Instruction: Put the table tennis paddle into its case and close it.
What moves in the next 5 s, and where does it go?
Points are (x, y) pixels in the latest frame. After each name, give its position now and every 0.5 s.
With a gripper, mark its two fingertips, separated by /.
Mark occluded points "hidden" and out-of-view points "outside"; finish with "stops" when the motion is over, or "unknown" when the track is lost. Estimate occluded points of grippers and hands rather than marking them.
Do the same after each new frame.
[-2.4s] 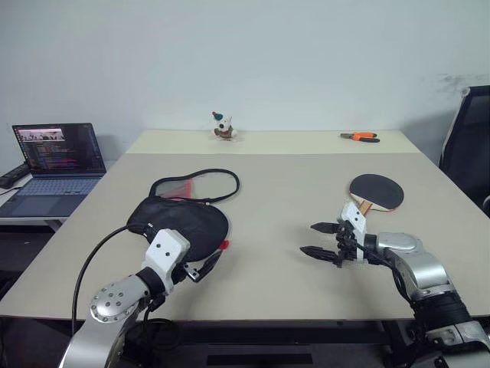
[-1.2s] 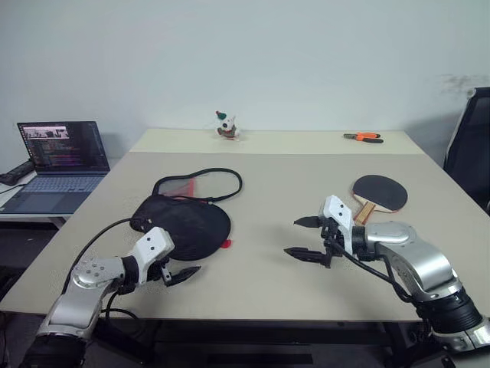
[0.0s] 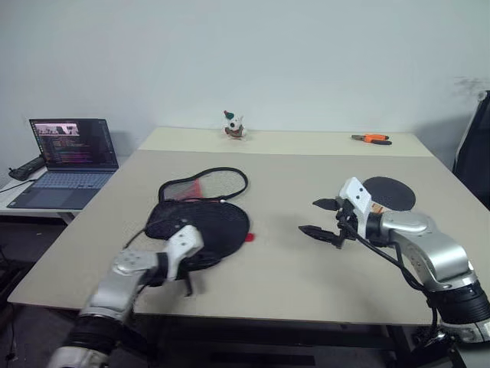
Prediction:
black and red paddle case: (200, 214) (210, 217) (209, 217) (210, 218) (205, 219) (197, 219) (188, 219) (214, 218) (242, 217) (265, 217) (267, 217)
table tennis paddle: (387, 198) (380, 197) (376, 196) (375, 195) (371, 195) (371, 195) (367, 193) stops
green zipper charm: hidden (198, 197) (196, 198) (195, 198) (191, 199) (191, 199) (188, 200) (191, 199) (215, 200) (234, 202) (236, 202)
left gripper: (221, 259)/(198, 245) (264, 238)/(243, 224) (227, 253)/(209, 230) (198, 264)/(176, 238) (199, 261)/(175, 236) (200, 256)/(181, 232) (199, 256)/(181, 232) (207, 253)/(187, 222) (213, 240)/(197, 209) (218, 231)/(205, 200) (219, 227)/(207, 200)
right gripper: (298, 228)/(312, 203) (310, 228)/(324, 204) (296, 230)/(311, 211) (273, 233)/(293, 213) (253, 232)/(273, 209) (240, 237)/(258, 213) (240, 223)/(248, 213) (269, 200)/(273, 194) (287, 189)/(291, 181) (308, 180)/(310, 165) (302, 220)/(316, 209)

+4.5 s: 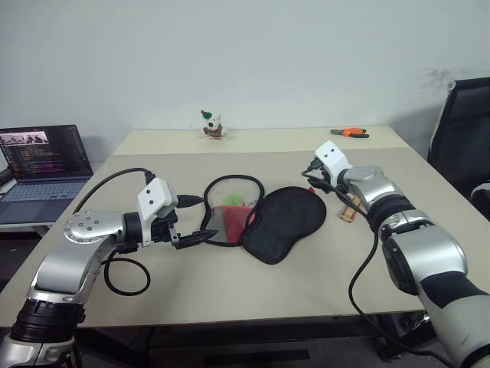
black and red paddle case: (265, 217) (267, 217) (267, 217) (267, 214) (270, 212) (275, 211) (279, 210) stops
green zipper charm: (234, 202) (236, 202) (237, 202) (237, 202) (238, 202) (241, 202) (244, 202) stops
left gripper: (218, 231)/(205, 200) (219, 227)/(207, 200) (218, 229)/(208, 203) (215, 232)/(205, 205) (216, 232)/(206, 205) (220, 231)/(210, 204) (224, 231)/(214, 203) (224, 231)/(214, 203) (224, 228)/(214, 199) (223, 228)/(213, 199) (230, 228)/(220, 197)
right gripper: (308, 180)/(310, 165) (302, 220)/(316, 209) (290, 242)/(310, 236) (277, 232)/(287, 229) (286, 217)/(290, 212) (301, 207)/(306, 194) (316, 197)/(323, 177) (330, 190)/(342, 168) (334, 198)/(352, 188) (345, 207)/(357, 203) (365, 216)/(373, 212)

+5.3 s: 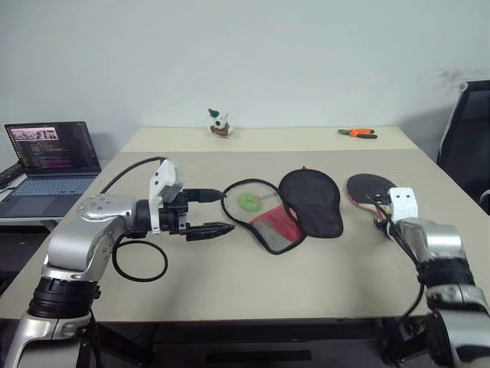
table tennis paddle: (374, 197) (371, 208) (371, 214) (368, 215) (328, 191) (304, 183) (306, 194) (308, 197) (308, 197) stops
left gripper: (235, 227)/(226, 195) (237, 225)/(229, 194) (234, 228)/(226, 197) (229, 233)/(220, 202) (227, 231)/(218, 200) (227, 229)/(216, 199) (227, 230)/(217, 199) (228, 230)/(217, 200) (222, 228)/(212, 206) (223, 226)/(217, 219) (253, 212)/(251, 209)
right gripper: (377, 222)/(384, 218) (377, 234)/(385, 229) (376, 238)/(384, 233) (373, 235)/(381, 231) (333, 212)/(341, 207) (309, 204)/(317, 200) (311, 215)/(319, 211) (306, 215)/(318, 206) (298, 206)/(317, 193) (304, 210)/(323, 196) (317, 224)/(334, 203)

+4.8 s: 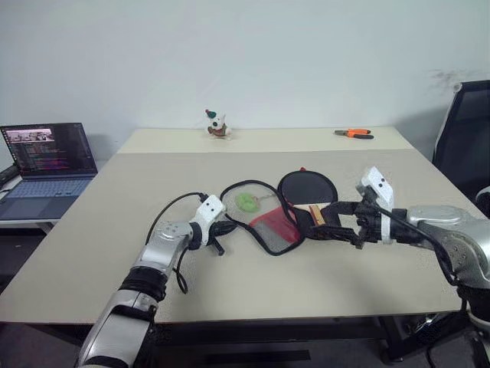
black and red paddle case: (283, 211) (304, 203) (314, 198) (310, 202) (309, 203) (304, 203) (294, 205) (261, 218) (267, 235) (272, 253) (279, 260)
table tennis paddle: (309, 198) (316, 198) (313, 198) (309, 198) (308, 198) (303, 198) (294, 200) (262, 212) (266, 226) (271, 241) (277, 247)
green zipper charm: (247, 202) (259, 201) (255, 201) (250, 202) (249, 202) (245, 202) (239, 202) (218, 205) (222, 210) (226, 214) (234, 215)
left gripper: (237, 225)/(235, 222) (277, 193)/(275, 190) (300, 186)/(298, 183) (265, 175)/(264, 174) (244, 172)/(243, 171) (239, 177)/(239, 176) (233, 201)/(232, 199) (232, 235)/(232, 234) (232, 249)/(232, 247) (233, 263)/(233, 261) (225, 260)/(225, 258)
right gripper: (309, 229)/(325, 208) (329, 217)/(348, 196) (341, 207)/(363, 189) (330, 201)/(352, 176) (318, 211)/(334, 190) (311, 213)/(322, 201) (301, 216)/(305, 213) (264, 229)/(268, 225) (273, 247)/(277, 243) (282, 266)/(285, 261) (295, 290)/(300, 284)

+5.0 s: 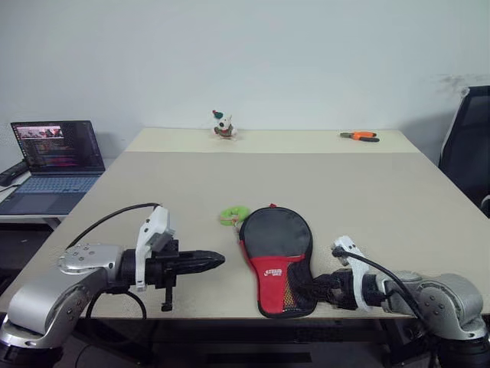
table tennis paddle: (277, 247) (275, 247) (275, 247) (274, 247) (273, 246) (274, 247) (276, 247) (283, 247) (287, 248) (283, 247) (280, 247)
green zipper charm: (234, 215) (231, 215) (231, 215) (230, 215) (232, 214) (236, 211) (243, 190) (296, 188) (312, 195) (306, 207) (300, 217)
left gripper: (225, 260)/(225, 258) (211, 223)/(201, 215) (216, 217)/(193, 201) (231, 223)/(212, 210) (232, 223)/(227, 218) (235, 220)/(233, 217) (242, 195)/(240, 192) (295, 191)/(293, 188) (312, 199)/(311, 195) (307, 210)/(307, 201) (295, 211)/(289, 194)
right gripper: (295, 290)/(300, 284) (271, 250)/(286, 230) (256, 251)/(272, 231) (255, 252)/(273, 233) (254, 245)/(273, 226) (251, 251)/(269, 231) (254, 253)/(273, 234) (272, 265)/(291, 245) (275, 271)/(295, 251) (272, 270)/(291, 249) (273, 263)/(292, 242)

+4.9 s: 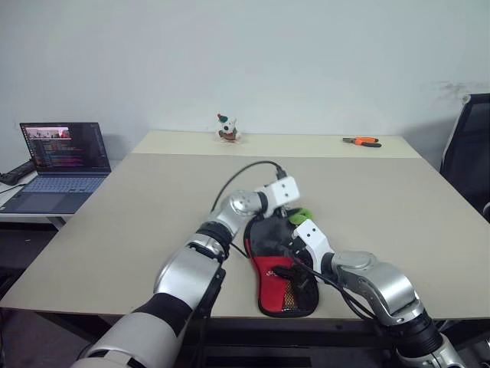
black and red paddle case: (282, 260) (280, 260) (278, 260) (277, 260) (277, 260) (278, 260) (281, 261) (287, 262) (293, 263) stops
table tennis paddle: (280, 247) (279, 247) (276, 248) (276, 248) (276, 248) (277, 248) (280, 249) (286, 250) (292, 251) stops
green zipper charm: (301, 217) (298, 215) (295, 215) (293, 214) (293, 212) (295, 203) (312, 210) (341, 242) (354, 300) (356, 344) (349, 353)
left gripper: (301, 210)/(296, 192) (272, 215)/(264, 198) (265, 234)/(256, 216) (269, 244)/(260, 225) (270, 246)/(262, 227) (273, 247)/(264, 227) (277, 249)/(267, 228) (282, 250)/(273, 228) (290, 252)/(282, 230) (294, 253)/(285, 231) (293, 255)/(285, 232)
right gripper: (271, 268)/(290, 247) (281, 244)/(300, 223) (289, 224)/(306, 202) (276, 228)/(293, 205) (283, 219)/(291, 209) (290, 208)/(294, 202) (310, 214)/(313, 209) (340, 246)/(343, 241) (353, 308)/(358, 299) (359, 351)/(364, 342) (334, 326)/(336, 306)

